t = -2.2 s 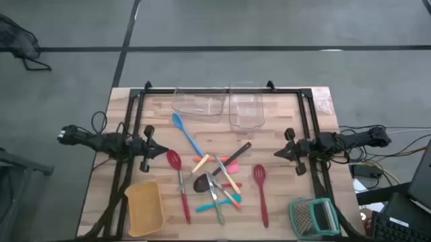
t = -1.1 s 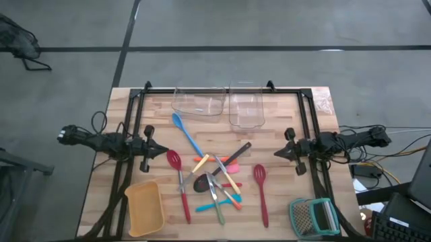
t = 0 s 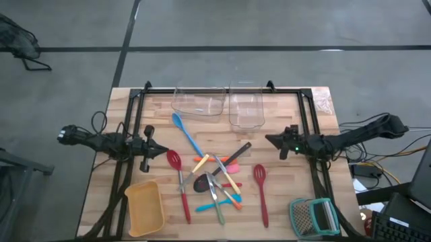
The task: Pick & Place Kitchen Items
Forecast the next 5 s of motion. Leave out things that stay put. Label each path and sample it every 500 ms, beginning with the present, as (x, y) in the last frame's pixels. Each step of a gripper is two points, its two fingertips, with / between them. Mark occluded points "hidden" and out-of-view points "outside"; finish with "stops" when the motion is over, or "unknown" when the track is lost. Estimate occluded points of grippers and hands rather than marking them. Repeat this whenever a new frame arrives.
yellow-handled knife: (228, 175) (228, 175) (228, 175) (228, 175) (228, 175) (228, 175) (229, 174) (229, 172) (231, 153) (239, 117) (245, 105)
robot's right gripper: (264, 136)/(264, 136) (257, 139)/(257, 138) (251, 143)/(253, 139) (245, 149)/(249, 144) (233, 164)/(237, 158) (227, 179)/(231, 170) (226, 180)/(230, 172) (228, 176)/(229, 174) (229, 159)/(230, 157) (237, 118)/(239, 116) (244, 107)/(246, 105)

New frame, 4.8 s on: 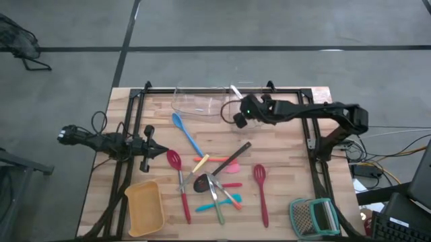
yellow-handled knife: (245, 104) (245, 107) (244, 113) (244, 116) (242, 125) (241, 126) (242, 121) (243, 118) stops
clear plastic container: (246, 107) (246, 107) (246, 107) (245, 108) (243, 118) (244, 119) (244, 112) stops
robot's right gripper: (244, 108)/(245, 107) (245, 109)/(246, 108) (245, 111)/(246, 110) (238, 118)/(239, 117) (230, 135)/(235, 128) (233, 156)/(236, 148) (244, 141)/(245, 140) (243, 140)/(243, 140) (229, 167)/(231, 163) (224, 186)/(227, 177) (224, 193)/(227, 184)

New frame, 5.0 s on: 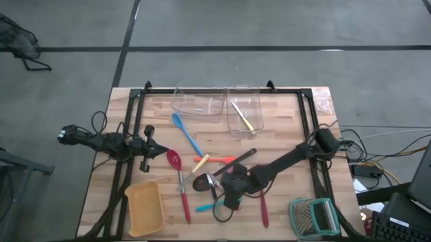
orange-handled knife: (224, 192) (227, 187) (227, 186) (227, 177) (228, 159) (230, 143) (235, 127) (240, 109) (245, 102) (246, 109) (246, 113)
robot's right gripper: (224, 193)/(227, 184) (225, 191)/(227, 184) (225, 188)/(225, 188) (228, 179)/(228, 178) (230, 162)/(230, 161) (232, 147)/(232, 146) (238, 135)/(239, 134) (244, 109)/(245, 108) (244, 104)/(245, 103) (244, 109)/(246, 108) (244, 111)/(246, 109)

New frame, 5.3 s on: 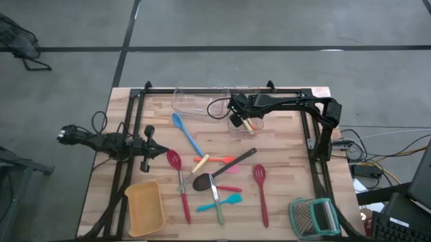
green-handled knife: (217, 200) (217, 200) (217, 200) (217, 200) (217, 200) (217, 200) (217, 200) (217, 200) (219, 196) (220, 191) (222, 178)
robot's right gripper: (243, 111)/(246, 109) (234, 113)/(238, 108) (223, 142)/(227, 135) (217, 178)/(221, 172) (212, 203)/(215, 195) (216, 205)/(220, 198) (215, 204)/(220, 197) (215, 205)/(219, 198) (218, 200)/(218, 199) (220, 195)/(221, 194) (223, 180)/(223, 179)

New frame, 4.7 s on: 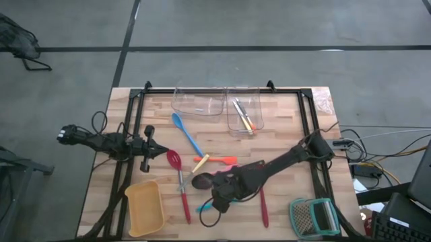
green-handled knife: (220, 188) (223, 172) (224, 157) (231, 138) (239, 115) (244, 107) (246, 106) (245, 112) (244, 115) stops
robot's right gripper: (221, 190)/(221, 188) (224, 174)/(225, 173) (227, 161)/(228, 159) (235, 142)/(236, 141) (243, 113)/(244, 112) (242, 104)/(243, 103) (243, 110)/(244, 110) (245, 113)/(246, 113) (244, 113)/(247, 111) (234, 117)/(238, 112) (210, 148)/(210, 140)

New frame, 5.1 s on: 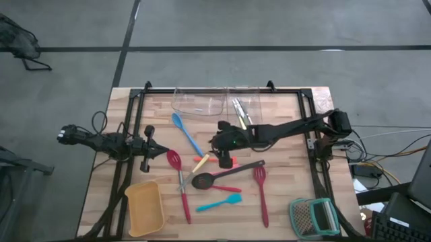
yellow-handled knife: (193, 172) (193, 172) (193, 172) (193, 172) (193, 167) (191, 165) (190, 159) (196, 151) (210, 133) (229, 110) (237, 102)
robot's right gripper: (209, 151)/(209, 143) (202, 162)/(201, 154) (202, 167)/(199, 160) (203, 168)/(200, 161) (204, 166)/(203, 163) (203, 164)/(202, 161) (202, 159)/(201, 156) (208, 155)/(208, 152) (216, 137)/(217, 134) (235, 114)/(238, 111) (251, 112)/(253, 110)

